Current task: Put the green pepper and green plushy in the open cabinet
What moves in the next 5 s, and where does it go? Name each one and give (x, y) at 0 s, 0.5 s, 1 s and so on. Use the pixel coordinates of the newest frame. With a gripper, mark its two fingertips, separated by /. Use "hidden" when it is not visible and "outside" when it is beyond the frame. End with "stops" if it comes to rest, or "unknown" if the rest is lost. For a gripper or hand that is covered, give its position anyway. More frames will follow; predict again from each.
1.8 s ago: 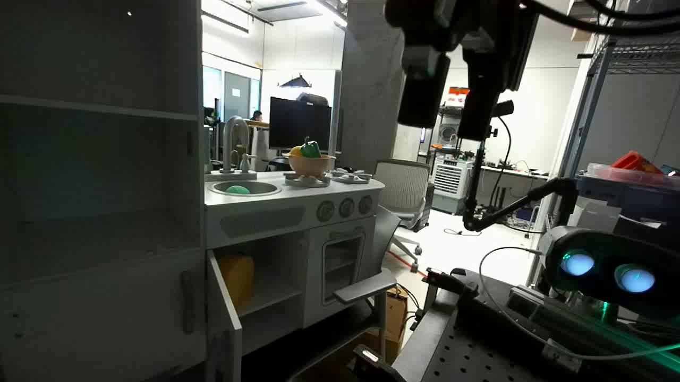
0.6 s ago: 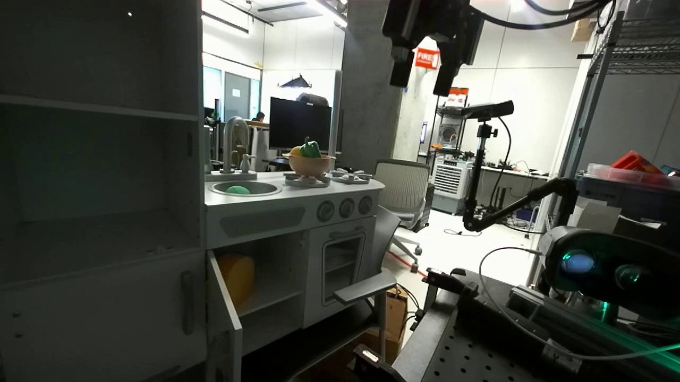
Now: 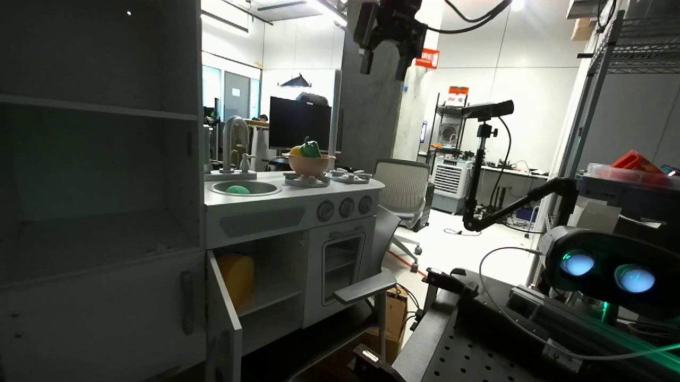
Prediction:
green toy bell pepper: (310, 151) (310, 151) (310, 151) (310, 151) (310, 151) (310, 151) (311, 151) (313, 151) (320, 139) (340, 114) (371, 120)
gripper: (398, 80)/(366, 75) (357, 104)/(331, 104) (338, 130)/(315, 134) (334, 131)/(314, 136) (335, 137)/(316, 143) (328, 141)/(309, 147) (325, 145)/(306, 151) (321, 146)/(310, 149) (324, 143)/(314, 146) (346, 105)/(336, 106) (379, 113)/(373, 113)

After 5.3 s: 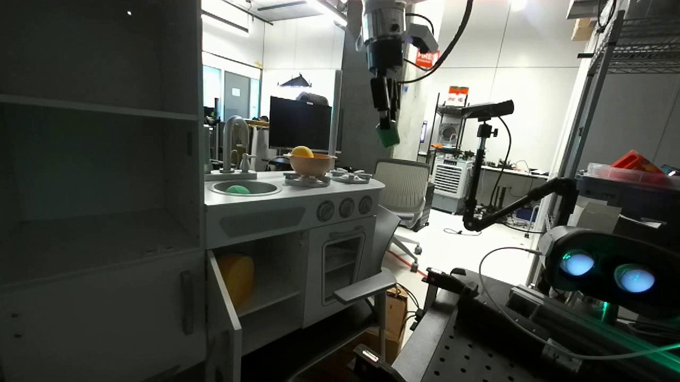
green toy bell pepper: (388, 134) (391, 203) (375, 231) (350, 256) (323, 282) (309, 286) (282, 274) (272, 280) (265, 282) stops
gripper: (393, 129)/(387, 130) (395, 193)/(388, 199) (386, 225)/(380, 235) (358, 245)/(350, 256) (332, 272)/(322, 285) (318, 277)/(307, 290) (290, 262)/(278, 273) (280, 270)/(268, 282) (273, 272)/(261, 284) (271, 267)/(258, 279) (280, 268)/(257, 290)

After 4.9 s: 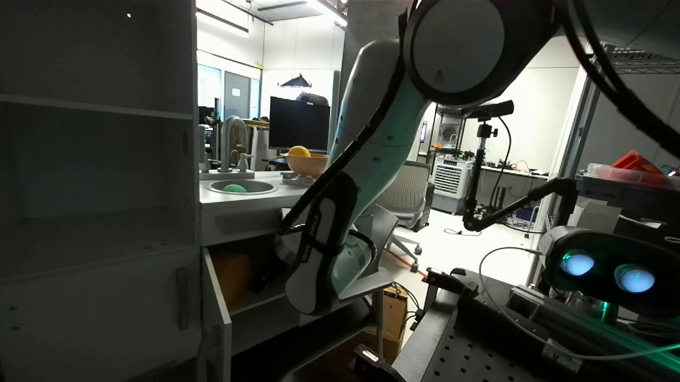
gripper: (280, 267)/(259, 288) (280, 270)/(257, 292) (283, 266)/(259, 288) (303, 256)/(282, 280) (314, 203)/(295, 221) (299, 130)/(273, 134) (281, 153)/(254, 159) (263, 180)/(235, 190) (258, 189)/(230, 199) (251, 192)/(230, 200) (245, 196)/(237, 199)

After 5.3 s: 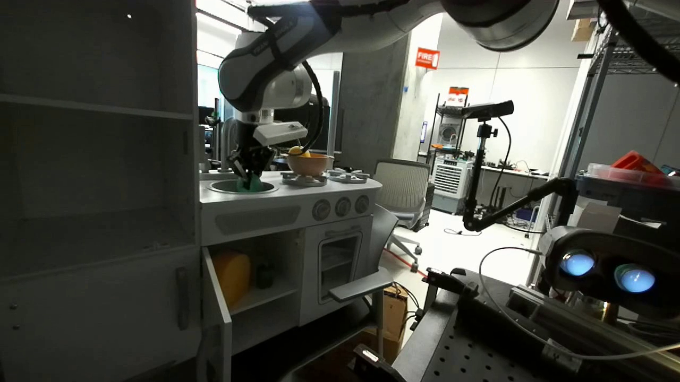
round green plushy: (250, 186) (276, 163) (311, 159) (357, 183) (386, 213) (364, 242) (328, 262) (310, 276) (301, 281) (292, 287) (278, 281)
gripper: (255, 186)/(249, 189) (282, 159)/(276, 161) (307, 152)/(304, 154) (358, 175)/(357, 177) (394, 217)/(394, 221) (365, 242)/(363, 247) (333, 264)/(330, 269) (301, 274)/(296, 279) (296, 283)/(291, 288) (293, 289)/(288, 295) (282, 274)/(276, 279)

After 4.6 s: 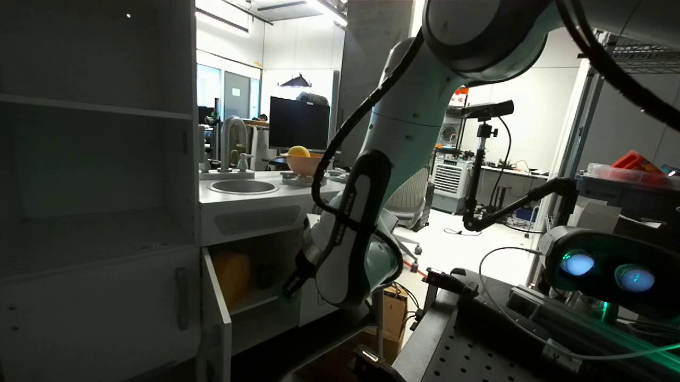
round green plushy: (290, 289) (275, 279) (265, 281) (257, 285) (250, 282) (246, 282) (245, 283) (245, 284) (244, 282) (243, 279) (242, 277)
gripper: (292, 288)/(287, 294) (278, 272)/(272, 277) (266, 285)/(260, 291) (258, 283)/(252, 288) (251, 278)/(246, 283) (252, 271)/(240, 282) (265, 269)/(243, 291) (268, 272)/(245, 293) (267, 271)/(243, 291) (262, 264)/(235, 282) (258, 254)/(231, 271)

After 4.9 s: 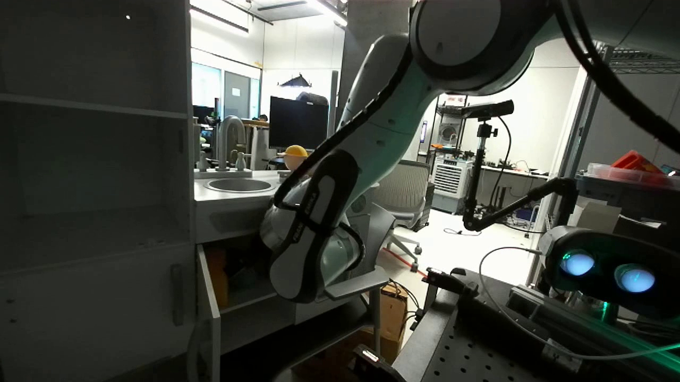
white cabinet door with handle: (207, 325) (207, 325) (207, 325) (207, 325) (207, 325) (207, 325) (207, 325) (207, 325) (209, 324) (225, 316) (240, 309)
gripper: (259, 256)/(231, 273) (267, 255)/(238, 272) (293, 243)/(265, 262) (305, 228)/(272, 247) (271, 212)/(220, 232) (223, 205)/(161, 227) (209, 234)/(155, 268) (206, 253)/(160, 291) (196, 270)/(150, 313) (196, 279)/(153, 322) (205, 277)/(166, 316)

